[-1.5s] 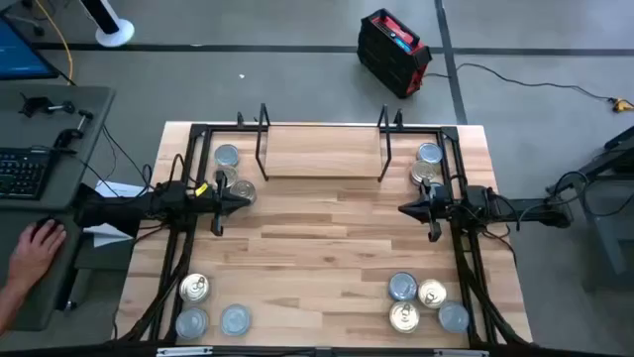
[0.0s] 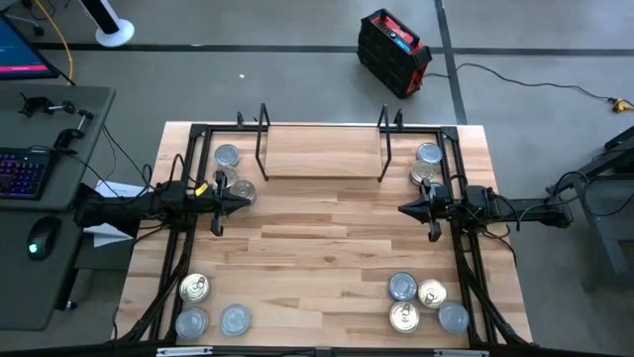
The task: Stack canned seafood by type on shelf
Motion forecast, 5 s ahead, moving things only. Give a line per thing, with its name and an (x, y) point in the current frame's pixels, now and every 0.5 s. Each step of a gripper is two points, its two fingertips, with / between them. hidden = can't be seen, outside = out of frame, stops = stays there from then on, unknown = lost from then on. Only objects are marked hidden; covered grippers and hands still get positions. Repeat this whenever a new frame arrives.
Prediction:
blue seafood can: (402, 287) (402, 287) (402, 287) (402, 287) (402, 287) (402, 287) (402, 287) (402, 288) (359, 257) (340, 236) (338, 234)
robot's left gripper: (251, 202)/(251, 203) (251, 202)/(251, 203) (251, 202)/(251, 203) (251, 203)/(251, 203) (251, 202)/(251, 203) (251, 202)/(251, 203) (250, 200)/(250, 200) (245, 193)/(245, 193) (282, 209)/(282, 209) (312, 221)/(312, 221) (334, 233)/(334, 233)
robot's right gripper: (398, 209)/(398, 209) (398, 209)/(398, 209) (398, 209)/(398, 209) (398, 209)/(398, 209) (435, 163)/(435, 163) (385, 259)/(385, 259) (403, 293)/(403, 293) (399, 284)/(399, 284) (347, 241)/(347, 241) (361, 236)/(361, 236) (367, 242)/(367, 242)

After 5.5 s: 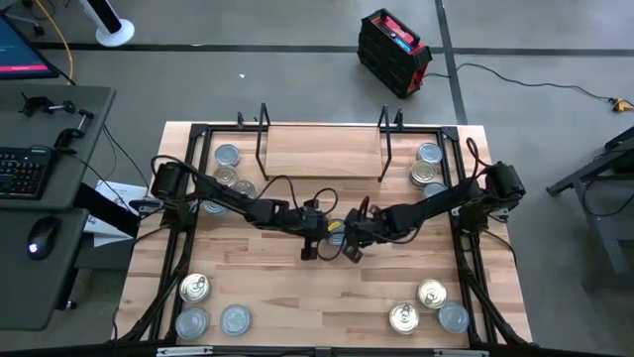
blue seafood can: (336, 233) (330, 229) (320, 225) (318, 223) (319, 224) (319, 223) (318, 223) (317, 223) (312, 229) (306, 228) (306, 230)
robot's left gripper: (329, 235)/(329, 235) (318, 240)/(318, 240) (291, 230)/(291, 230) (266, 215)/(266, 215) (266, 214)/(266, 214) (288, 211)/(288, 211) (305, 218)/(305, 218) (309, 221)/(309, 221) (306, 227)/(306, 227) (291, 220)/(291, 220) (293, 228)/(293, 228)
robot's right gripper: (350, 235)/(350, 235) (335, 231)/(335, 231) (325, 224)/(326, 223) (315, 226)/(323, 210) (315, 230)/(323, 212) (341, 218)/(343, 213) (334, 219)/(334, 219) (330, 219)/(330, 219) (316, 221)/(316, 221) (328, 225)/(328, 225) (321, 230)/(321, 230)

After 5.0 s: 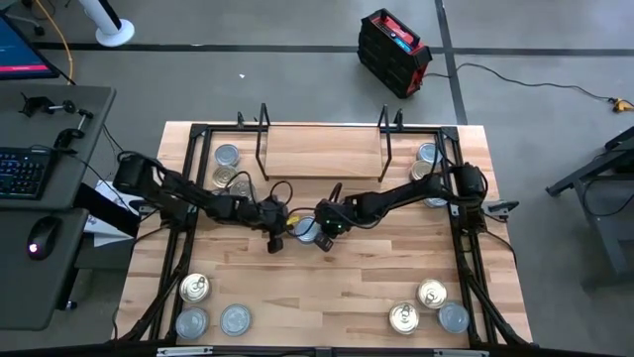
blue seafood can: (306, 230) (302, 231) (312, 234) (332, 238) (335, 239) (335, 238) (328, 245) (326, 249) (328, 250) (330, 248) (333, 246)
robot's left gripper: (293, 228)/(293, 228) (294, 231)/(294, 231) (306, 232)/(306, 232) (307, 231)/(307, 231) (319, 229)/(319, 229) (327, 235)/(327, 235) (317, 236)/(317, 236) (299, 220)/(299, 220) (284, 207)/(284, 207) (284, 208)/(284, 208) (284, 215)/(284, 215)
robot's right gripper: (321, 230)/(321, 230) (309, 231)/(309, 231) (303, 224)/(303, 224) (311, 223)/(311, 223) (354, 241)/(354, 241) (351, 238)/(351, 238) (327, 232)/(327, 232) (319, 228)/(320, 228) (323, 245)/(333, 234) (319, 244)/(333, 236) (321, 246)/(336, 239)

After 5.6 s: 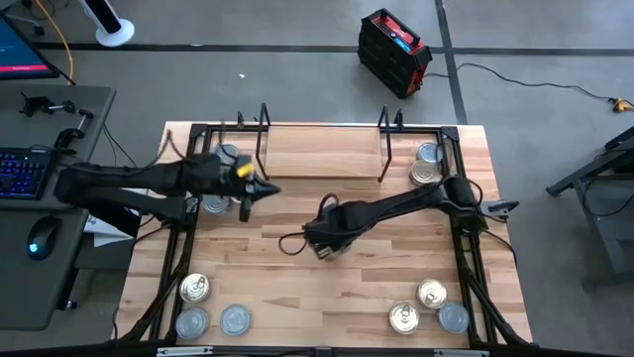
blue seafood can: (336, 244) (343, 217) (350, 190) (357, 164) stops
robot's left gripper: (280, 188)/(280, 189) (276, 177)/(276, 177) stops
robot's right gripper: (337, 238)/(343, 234) (357, 198)/(363, 198) (359, 164)/(361, 168) (357, 162)/(358, 166) (355, 159)/(360, 171) (361, 157)/(367, 171) (361, 158)/(368, 172) (361, 158)/(368, 172) (357, 156)/(373, 165) (363, 193)/(373, 192) (360, 184)/(361, 184)

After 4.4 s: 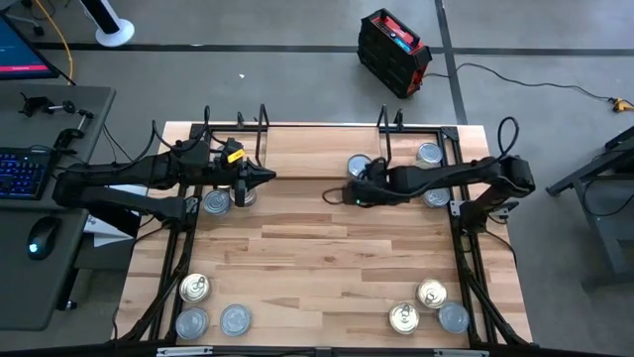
blue seafood can: (360, 167) (360, 167) (359, 165) (358, 160) (357, 154) (357, 155) hidden hidden hidden hidden hidden
robot's right gripper: (356, 192)/(373, 192) (360, 186)/(360, 186) (360, 177)/(360, 177) (360, 169)/(360, 169) (359, 166)/(359, 166) (355, 176)/(355, 176) (351, 167)/(351, 167) (359, 172)/(359, 172) (358, 171)/(358, 171) (357, 160)/(357, 160) (361, 154)/(361, 154)

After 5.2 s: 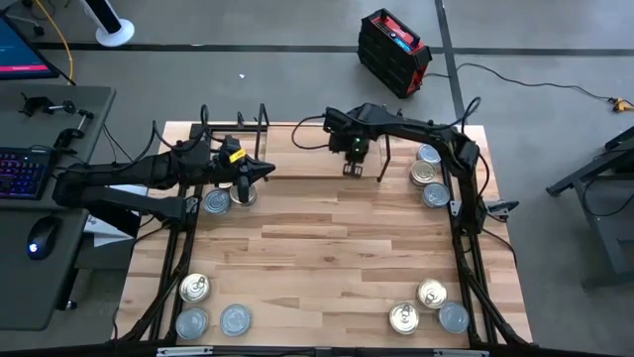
silver pull-tab can: (243, 193) (243, 193) (243, 193) (243, 193) (285, 236) (302, 251) (303, 252) (303, 252) (300, 253) (295, 255) (290, 256)
robot's left gripper: (275, 167)/(275, 167) (247, 207)/(247, 207) (239, 191)/(240, 191) (241, 194)/(241, 194) (284, 232)/(284, 232) (301, 244)/(301, 244) (291, 247)/(291, 247) (289, 248)/(289, 248) (290, 251)/(290, 251) (287, 250)/(287, 250) (280, 232)/(280, 232)
robot's right gripper: (352, 162)/(352, 162) (346, 207)/(346, 207) (370, 212)/(370, 212) (378, 216)/(378, 216) (386, 220)/(386, 220) (368, 235)/(368, 235) (331, 253)/(331, 253) (320, 249)/(320, 249) (315, 250)/(315, 250) (303, 246)/(303, 246) (300, 234)/(300, 234)

